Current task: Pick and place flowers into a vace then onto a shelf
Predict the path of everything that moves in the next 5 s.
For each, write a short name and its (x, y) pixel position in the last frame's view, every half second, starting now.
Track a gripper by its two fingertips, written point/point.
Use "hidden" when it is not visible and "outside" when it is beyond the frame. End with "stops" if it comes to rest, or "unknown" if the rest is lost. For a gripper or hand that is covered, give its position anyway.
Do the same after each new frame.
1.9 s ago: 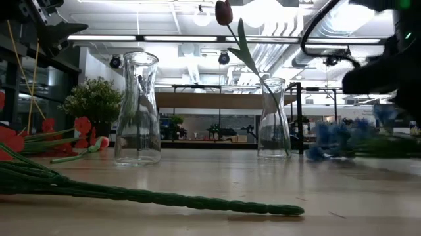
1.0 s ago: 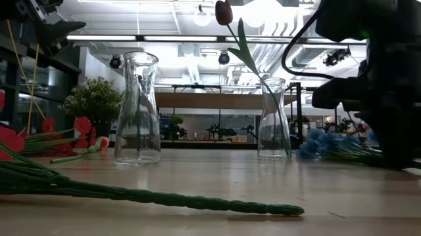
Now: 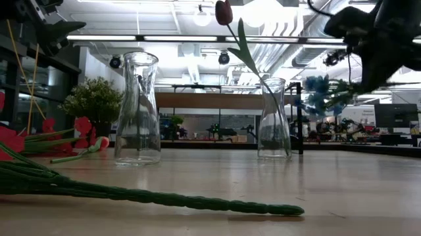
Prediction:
blue flower bunch: (339, 95) hidden hidden hidden hidden hidden (279, 7) (280, 19) (283, 28) (282, 31) (282, 35)
robot's left gripper: (93, 31)/outside (94, 31)/outside (93, 31)/outside (93, 31)/outside (93, 31)/outside (94, 32)/outside (96, 34)/outside (96, 34)/outside (96, 37)/outside stops
robot's right gripper: (366, 91)/(367, 91) (318, 32)/(318, 33) outside outside outside outside outside outside (281, 11)/(281, 11) (283, 18)/(283, 18) (283, 27)/(283, 28)

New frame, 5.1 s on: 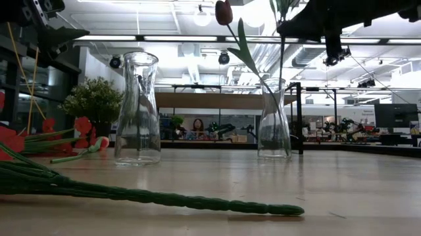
blue flower bunch: (282, 36) (275, 41) (274, 43) (272, 45) (270, 48) (267, 53) stops
robot's left gripper: (97, 38)/outside (97, 38)/outside (97, 39)/outside (97, 39)/outside (97, 38)/outside (97, 38)/outside (97, 38)/outside (96, 38)/outside (97, 29)/outside (101, 14)/outside (106, 24)/outside
robot's right gripper: (280, 31)/(280, 31) (273, 41)/(274, 43) (271, 40)/(272, 43) (270, 40)/(272, 45) (270, 43)/(273, 50) (278, 42)/(279, 51) (306, 8)/(303, 22) outside/(332, 1) outside outside outside

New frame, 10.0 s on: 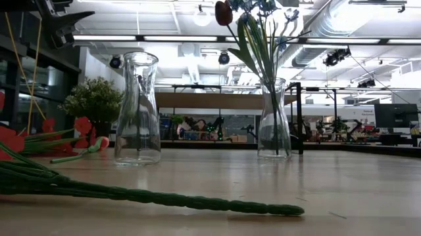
dark leafy flower sprig: hidden (418, 100) (405, 58) (376, 25) (341, 18) (318, 13) hidden hidden hidden hidden hidden
robot's left gripper: (102, 19)/outside (102, 19)/outside (104, 20)/outside (103, 20)/outside (104, 5)/outside outside outside outside outside outside outside
robot's right gripper: outside outside outside (349, 1)/(349, 1) outside outside outside outside outside outside outside

